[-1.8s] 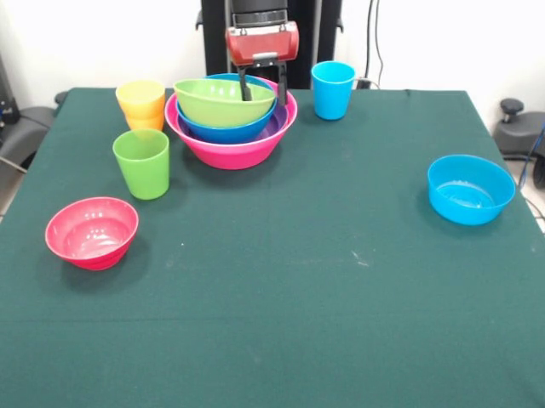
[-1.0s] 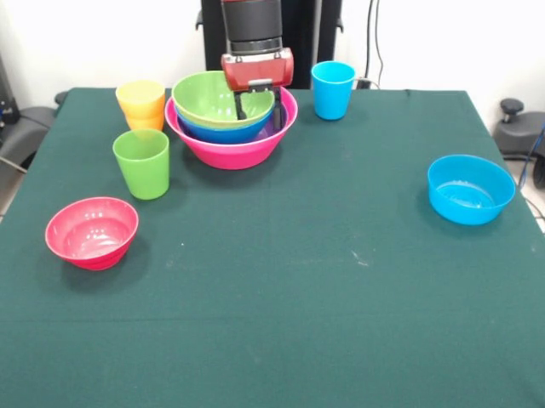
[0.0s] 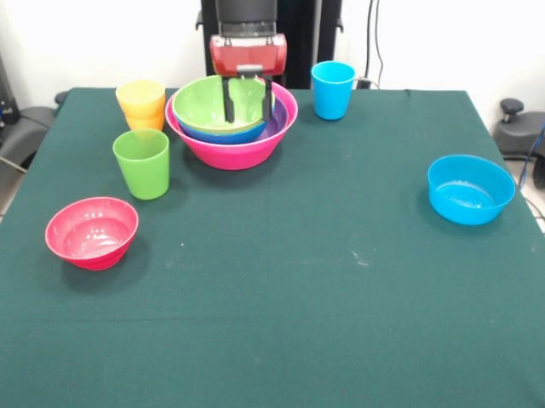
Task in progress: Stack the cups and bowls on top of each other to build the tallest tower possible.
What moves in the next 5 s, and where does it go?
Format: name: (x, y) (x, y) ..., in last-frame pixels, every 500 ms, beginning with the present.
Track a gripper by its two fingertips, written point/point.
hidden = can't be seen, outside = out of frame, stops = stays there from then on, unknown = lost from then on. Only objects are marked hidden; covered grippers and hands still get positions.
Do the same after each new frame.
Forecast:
gripper: (268, 120)/(240, 122) (244, 80)/(213, 78) (250, 61)/(217, 58) (279, 75)/(241, 72) (363, 80)/(323, 78) (388, 50)/(350, 49) (393, 24)/(354, 23) (423, 22)/(384, 18) (427, 32)/(386, 24) (385, 53)/(343, 45) (380, 74)/(340, 66)

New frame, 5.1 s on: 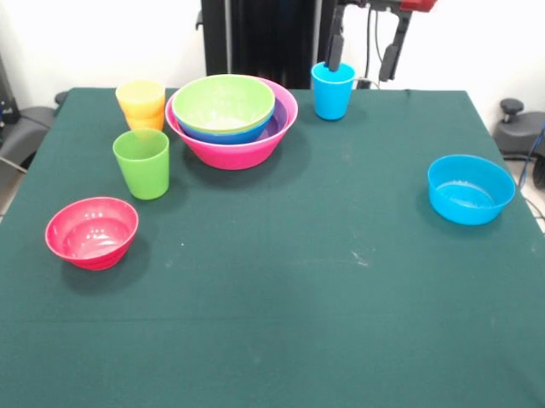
gripper: (385, 86)/(344, 78) (410, 159)/(367, 151) (427, 199)/(388, 192) (450, 203)/(413, 197) (442, 209)/(404, 202) (426, 199)/(389, 193) (413, 167)/(379, 161) (421, 133)/(389, 126) (460, 114)/(429, 108) (449, 127)/(414, 120) (402, 150)/(365, 142)

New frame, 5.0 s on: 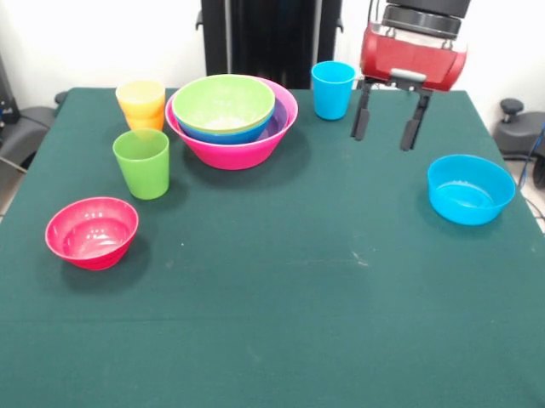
gripper: (403, 148)/(367, 140) (430, 156)/(392, 148) (470, 156)/(430, 152) (437, 168)/(398, 164) (411, 175)/(375, 172) (403, 164)/(371, 162) (383, 189)/(355, 189) (374, 208)/(349, 208) (373, 199)/(348, 199) (377, 181)/(350, 180) (382, 180)/(357, 180)

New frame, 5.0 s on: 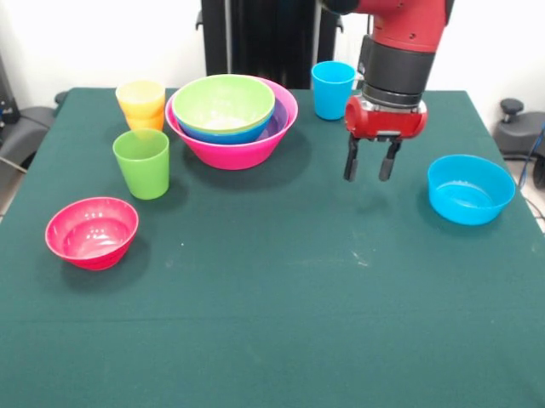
light blue flat-bottomed bowl: (470, 190) (470, 190) (470, 190) (470, 190) (470, 190) (470, 190) (470, 190) (464, 186) (453, 181) (444, 182) (443, 185)
gripper: (380, 180)/(354, 180) (406, 172)/(382, 173) (423, 166)/(399, 166) (411, 166)/(387, 166) (412, 163)/(388, 162) (428, 154)/(401, 152) (456, 152)/(428, 150) (450, 168)/(423, 166) (424, 199)/(398, 197) (416, 206)/(394, 204) (406, 206)/(406, 206)

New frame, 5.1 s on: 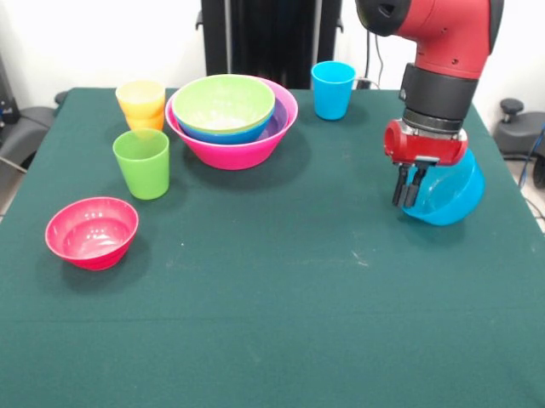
light blue flat-bottomed bowl: (444, 185) (449, 190) (453, 196) (454, 198) (454, 198) (454, 198) (450, 198) (443, 199) (439, 197) (450, 196) (461, 198)
gripper: (406, 206)/(406, 206) (409, 206)/(403, 205) (421, 202)/(394, 199) (416, 188)/(413, 187) (409, 186)/(405, 186) (433, 185)/(402, 181) (435, 191)/(406, 187) (402, 215)/(392, 214) (392, 215)/(392, 215) (403, 217)/(378, 213) (404, 216)/(378, 211)

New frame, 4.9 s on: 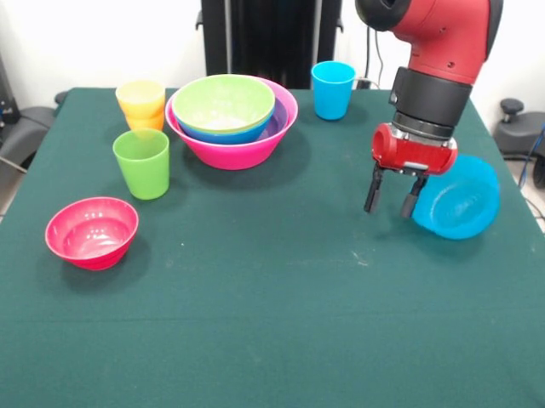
light blue flat-bottomed bowl: (456, 196) (482, 207) (487, 209) stops
gripper: (404, 217)/(378, 213) (408, 210)/(382, 205) (407, 203)/(381, 197) (427, 209)/(399, 205) (440, 166)/(408, 165) (447, 139)/(418, 140) (480, 131)/(457, 133) (469, 148)/(445, 149) (434, 163)/(408, 157) (417, 166)/(390, 158) (424, 160)/(395, 152)

